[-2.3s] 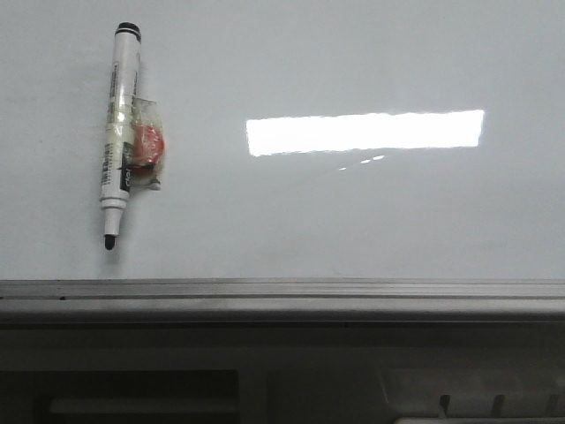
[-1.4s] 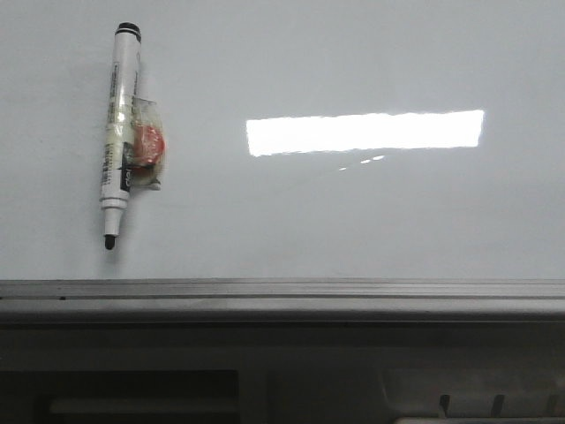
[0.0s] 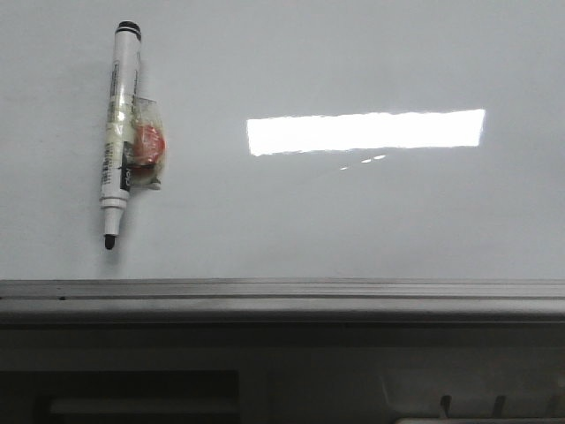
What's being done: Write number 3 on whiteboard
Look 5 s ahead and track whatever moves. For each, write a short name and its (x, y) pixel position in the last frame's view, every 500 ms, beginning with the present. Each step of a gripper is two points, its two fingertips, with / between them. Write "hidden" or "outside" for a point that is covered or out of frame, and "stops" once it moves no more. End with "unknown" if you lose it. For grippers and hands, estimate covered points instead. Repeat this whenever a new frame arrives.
white marker with taped red attachment: (127, 135) (127, 135) (127, 135) (133, 131) (143, 76) (142, 6) (120, 17) (113, 15) (76, 4) hidden hidden
black robot gripper: outside outside (128, 137)/(74, 164) (147, 172)/(104, 185) (123, 135)/(107, 134) (74, 72)/(83, 61) (39, 106)/(53, 93) (26, 105)/(40, 94) outside outside outside

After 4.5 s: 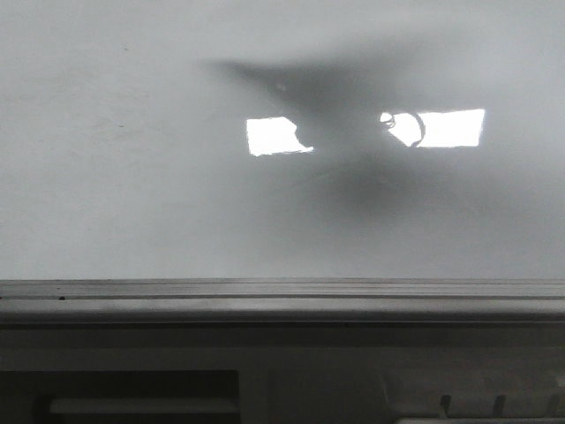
white marker with taped red attachment: hidden hidden (312, 6) (339, 22) (371, 31) (296, 119) (194, 7) hidden hidden hidden hidden
black robot gripper: outside outside outside outside (360, 4)/(382, 2) (272, 87)/(300, 88) outside outside outside outside outside

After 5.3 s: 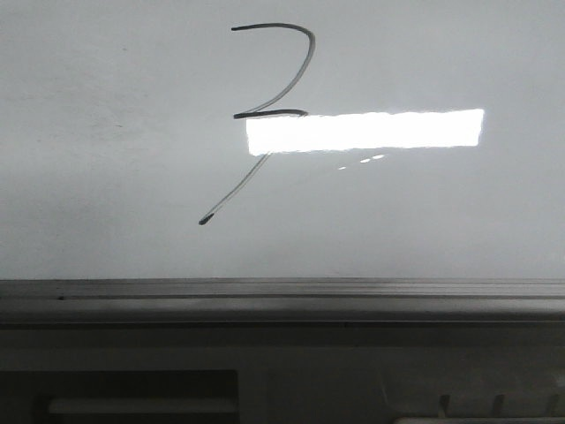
white marker with taped red attachment: hidden hidden (97, 2) (121, 10) (147, 31) (149, 43) (147, 49) (145, 55) (145, 55) (145, 55) (151, 55)
black robot gripper: outside outside (127, 9)/(103, 25) (139, 48)/(114, 64) (164, 92)/(134, 105) outside outside outside outside outside outside

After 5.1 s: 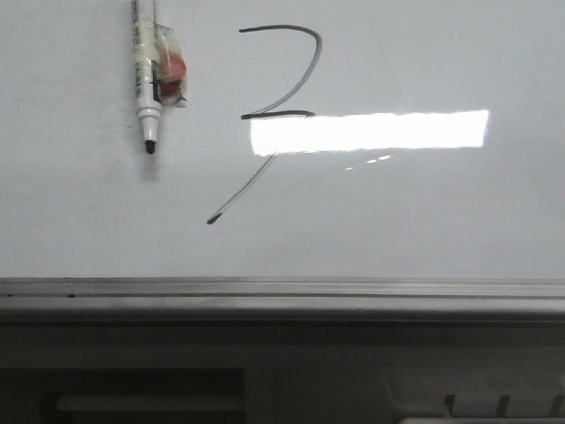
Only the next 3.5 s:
white marker with taped red attachment: (153, 55) (150, 55) (147, 55) stops

